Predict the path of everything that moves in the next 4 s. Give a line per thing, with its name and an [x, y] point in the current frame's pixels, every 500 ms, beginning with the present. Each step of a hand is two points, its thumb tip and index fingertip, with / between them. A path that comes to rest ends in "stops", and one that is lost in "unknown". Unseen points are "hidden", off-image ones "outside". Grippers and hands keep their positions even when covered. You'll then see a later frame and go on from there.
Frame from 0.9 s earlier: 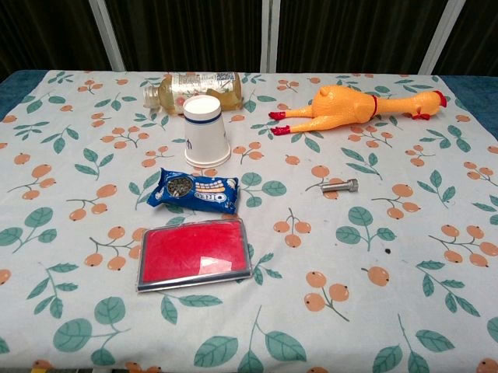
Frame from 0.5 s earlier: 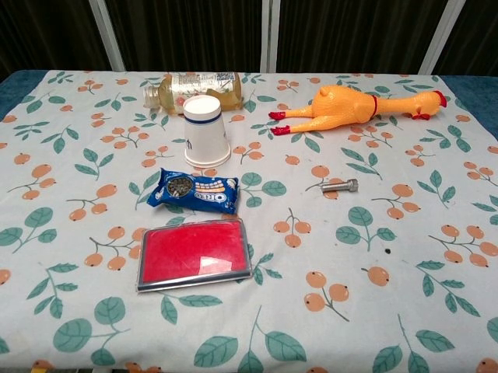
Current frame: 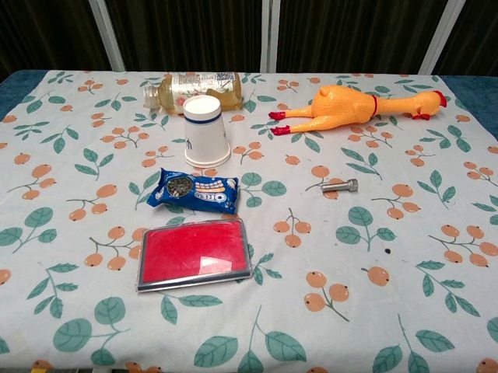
silver metal bolt: [340, 186] [340, 186] [340, 186] [340, 186] [341, 186] [340, 179] [343, 175] stops
right robot hand: outside [387, 157]/[360, 136] [351, 180]/[329, 164] [333, 194]/[317, 182] [330, 195]/[320, 185] [330, 189]/[321, 183] [344, 171]/[335, 166] [353, 163]/[342, 159] [355, 162]/[334, 148]

